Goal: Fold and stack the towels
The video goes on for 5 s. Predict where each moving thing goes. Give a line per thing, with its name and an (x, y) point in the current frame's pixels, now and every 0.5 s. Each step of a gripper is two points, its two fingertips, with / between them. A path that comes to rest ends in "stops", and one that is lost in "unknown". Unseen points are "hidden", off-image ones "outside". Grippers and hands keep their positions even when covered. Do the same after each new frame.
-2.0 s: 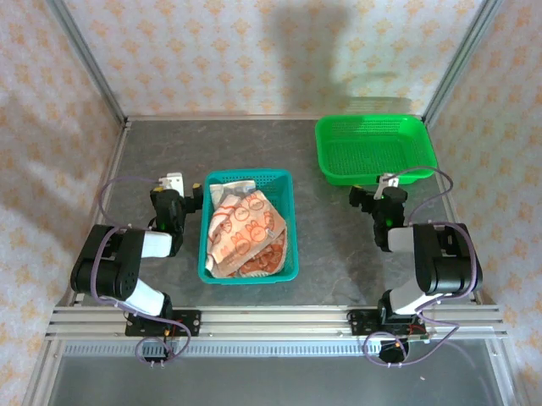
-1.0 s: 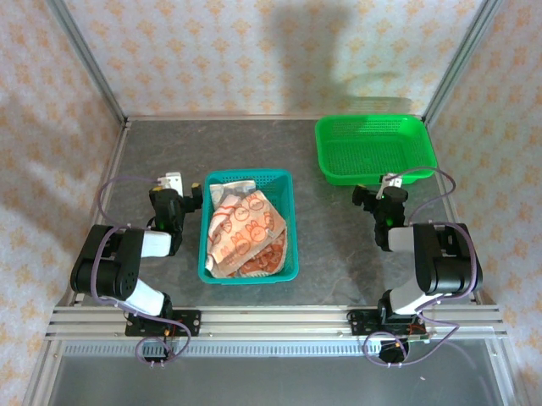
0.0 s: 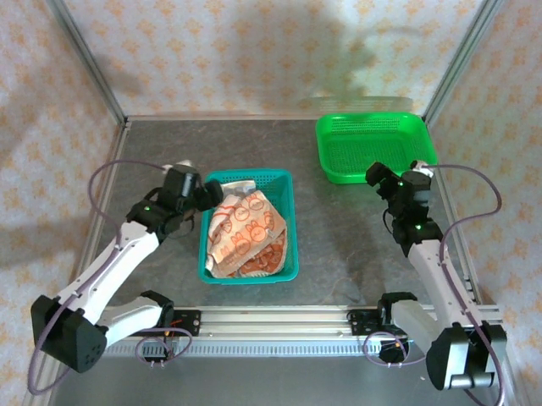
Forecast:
teal plastic basket: (248, 226) (248, 226) (236, 214) (203, 186) (169, 162) (152, 152) stops
orange rabbit-print towel: (249, 237) (249, 238) (238, 227) (206, 197) (172, 169) (157, 156) (152, 145) (146, 130) (140, 114) (184, 144) (228, 175)
white and orange lion-print towel: (243, 236) (243, 237) (231, 225) (199, 196) (166, 171) (150, 160) stops
white and grey patterned towel: (236, 205) (236, 205) (224, 194) (194, 168) (164, 145) (149, 136) stops
robot's left gripper: (191, 197)/(215, 189) (234, 231)/(255, 233) (232, 226)/(239, 226) (192, 190)/(200, 190) (153, 167)/(166, 167) (136, 158)/(155, 153) (160, 155)/(170, 153) (151, 144)/(151, 144) (131, 100)/(131, 100) (215, 112)/(215, 112) (255, 166)/(255, 166)
robot's right gripper: (378, 167)/(402, 184) (349, 178)/(375, 191) (346, 178)/(373, 190) (345, 176)/(372, 189) (339, 172)/(366, 184) (327, 172)/(355, 183) (328, 171)/(355, 183) (325, 172)/(352, 184) (312, 172)/(339, 183) (314, 170)/(341, 181) (324, 177)/(354, 187)

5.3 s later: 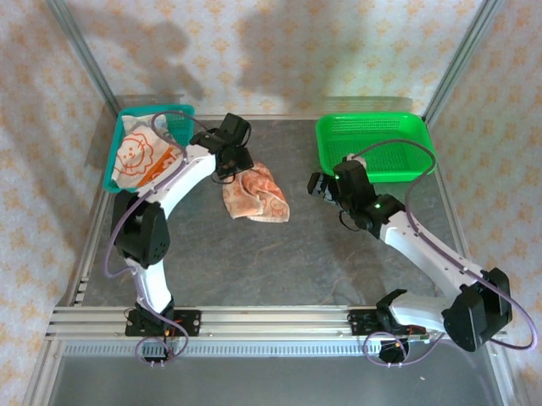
orange rabbit-print towel: (254, 193) (253, 191) (252, 190) (249, 191) (244, 198) (242, 212) (243, 218) stops
robot's left gripper: (230, 170)/(245, 164) (230, 175)/(245, 173) (243, 165)/(250, 165) (233, 167)/(233, 167) (214, 206)/(214, 206) (198, 246)/(212, 237) (204, 238)/(217, 234) (217, 231)/(227, 230) (220, 230)/(227, 230) (217, 223)/(218, 223) (206, 238)/(210, 238)
robot's right gripper: (316, 181)/(345, 189) (288, 203)/(305, 205) (268, 211)/(280, 212) (272, 208)/(280, 209) (280, 184)/(287, 184) (282, 181)/(293, 181) (250, 222)/(255, 222) (257, 218)/(262, 218) (257, 217)/(262, 217) (258, 215)/(263, 215) (259, 212)/(264, 212)

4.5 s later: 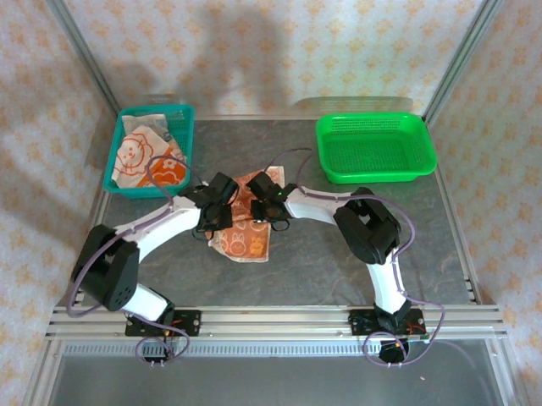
orange rabbit-print towel: (246, 214) (245, 216) (246, 214) (248, 213) (248, 213) (248, 213) (246, 200) (254, 159) (257, 133) (251, 145) (255, 167)
robot's left gripper: (217, 223)/(217, 223) (205, 239)/(210, 238) (205, 241)/(206, 241) (206, 239)/(206, 239) (209, 242)/(210, 242) (209, 244)/(210, 244) (213, 209)/(213, 209) (217, 117)/(217, 116) (208, 81)/(209, 81) (188, 105)/(188, 105) (201, 126)/(201, 125)
robot's right gripper: (258, 215)/(263, 215) (259, 212)/(264, 212) (261, 211)/(266, 211) (273, 211)/(281, 210) (277, 249)/(285, 249) (276, 253)/(281, 253) (278, 217)/(278, 217) (302, 125)/(302, 125) (304, 83)/(304, 83) (299, 103)/(299, 103) (309, 123)/(309, 123)

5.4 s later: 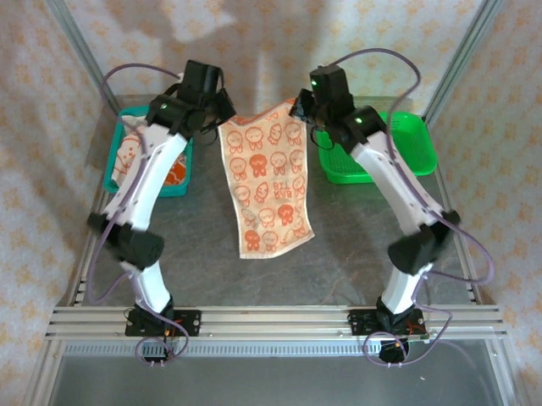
orange rabbit-print towel: (267, 182) (272, 182) (275, 185) (277, 192) (275, 195) (270, 199) (264, 202) (263, 189) stops
robot's left gripper: (222, 110)/(222, 110) (232, 126)/(233, 126) (240, 153)/(240, 153) (250, 189)/(250, 189) (256, 209)/(256, 209) (243, 219)/(243, 219) (229, 208)/(229, 208) (227, 140)/(227, 140) (228, 145)/(228, 145) (230, 130)/(230, 130) (233, 140)/(234, 140)
robot's right gripper: (301, 103)/(301, 103) (294, 118)/(294, 118) (303, 148)/(303, 148) (310, 177)/(310, 177) (313, 190)/(313, 190) (306, 219)/(306, 219) (295, 203)/(295, 203) (288, 140)/(288, 140) (292, 141)/(292, 141) stops

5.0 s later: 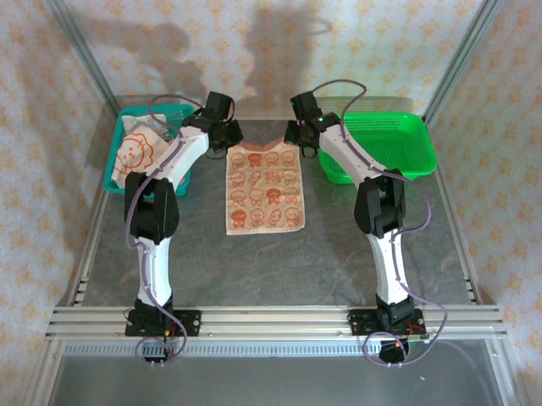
orange rabbit-print towel: (264, 187) (263, 197) (264, 203) (264, 205) (263, 207) (262, 208) (262, 211) (262, 214) (260, 219) (259, 225) (258, 229)
robot's left gripper: (234, 139)/(234, 139) (233, 166)/(234, 166) (233, 204)/(234, 204) (237, 221)/(238, 221) (234, 231)/(245, 225) (222, 237)/(238, 229) (228, 245)/(232, 243) (226, 247)/(230, 245) (208, 259)/(218, 257) (223, 205)/(228, 204) (221, 202)/(226, 201)
robot's right gripper: (295, 138)/(295, 138) (298, 164)/(298, 164) (301, 199)/(301, 199) (303, 212)/(304, 212) (301, 217)/(309, 218) (302, 217)/(310, 218) (303, 222)/(309, 223) (302, 237)/(304, 237) (298, 251)/(305, 251) (287, 200)/(293, 201) (287, 194)/(292, 194)

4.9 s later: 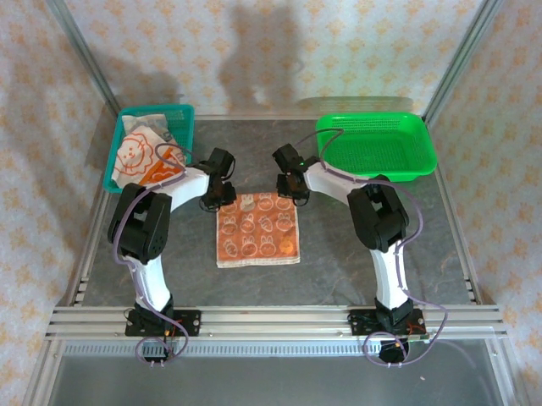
robot's left gripper: (223, 203)/(227, 201) (219, 204)/(225, 203) (216, 196)/(224, 194) (218, 198)/(222, 197) (221, 189)/(221, 189) (216, 195)/(216, 195) (208, 231)/(224, 227) (208, 233)/(220, 229) (212, 234)/(220, 232) (216, 233)/(216, 233) (214, 235)/(215, 235)
robot's right gripper: (286, 193)/(291, 193) (290, 193)/(296, 193) (294, 193)/(301, 194) (296, 194)/(296, 194) (295, 190)/(295, 190) (296, 198)/(296, 198) (291, 228)/(303, 228) (290, 226)/(299, 228) (290, 234)/(298, 236) (296, 237)/(296, 237) (299, 233)/(299, 233)

